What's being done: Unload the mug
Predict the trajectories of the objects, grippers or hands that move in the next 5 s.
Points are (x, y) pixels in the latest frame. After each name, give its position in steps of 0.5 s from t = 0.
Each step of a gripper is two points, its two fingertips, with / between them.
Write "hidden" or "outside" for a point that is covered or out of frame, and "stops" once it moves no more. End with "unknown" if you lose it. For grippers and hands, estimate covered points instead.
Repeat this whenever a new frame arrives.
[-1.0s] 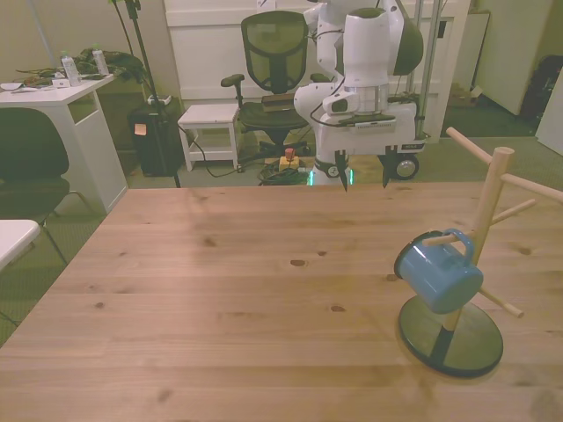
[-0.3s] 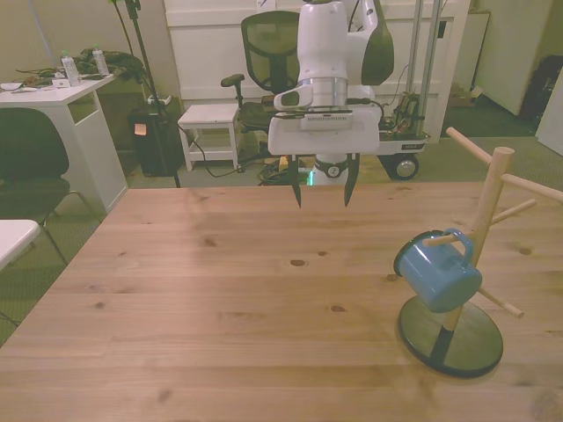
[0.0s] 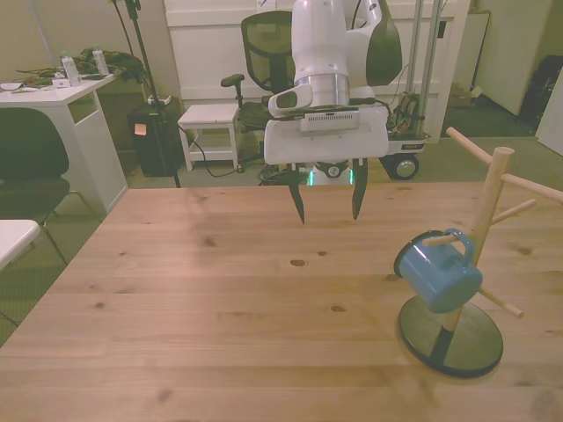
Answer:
blue mug: (439, 271) (439, 271) (439, 271) (439, 271) (439, 271) (439, 271) (440, 269) (439, 266) (442, 256) (449, 251) (453, 249)
wooden mug tree: (476, 258) (476, 258) (476, 258) (476, 258) (476, 258) (476, 258) (476, 258) (476, 258) (476, 258) (485, 262) (489, 267)
gripper: (307, 219)/(354, 215) (321, 244)/(369, 237) (361, 271)/(412, 261) (389, 289)/(439, 276) (391, 291)/(441, 278) (403, 287)/(438, 277) (413, 283)/(426, 280) (412, 279)/(412, 279) (414, 270)/(414, 270) (420, 261)/(420, 261) (426, 256)/(426, 256)

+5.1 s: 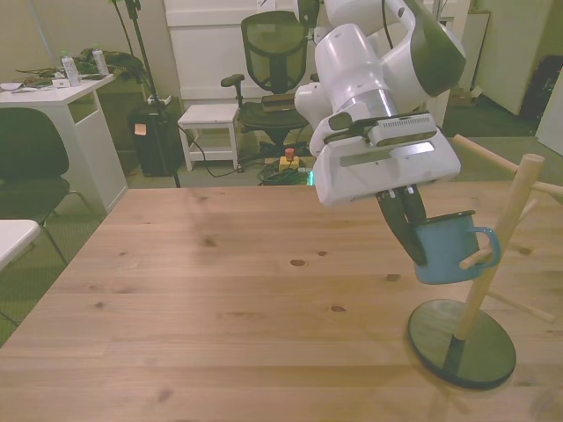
blue mug: (454, 248) (442, 251) (384, 250) (332, 219) (300, 197) (293, 218) (287, 239) (285, 249) stops
gripper: (424, 258)/(424, 258) (412, 260)/(412, 260) (373, 263)/(373, 263) (276, 219)/(276, 219) (286, 205)/(286, 205) (277, 235)/(277, 235) (269, 249)/(269, 249) (266, 252)/(266, 252) (268, 253)/(268, 253) (264, 252)/(278, 251) (261, 209)/(292, 206)

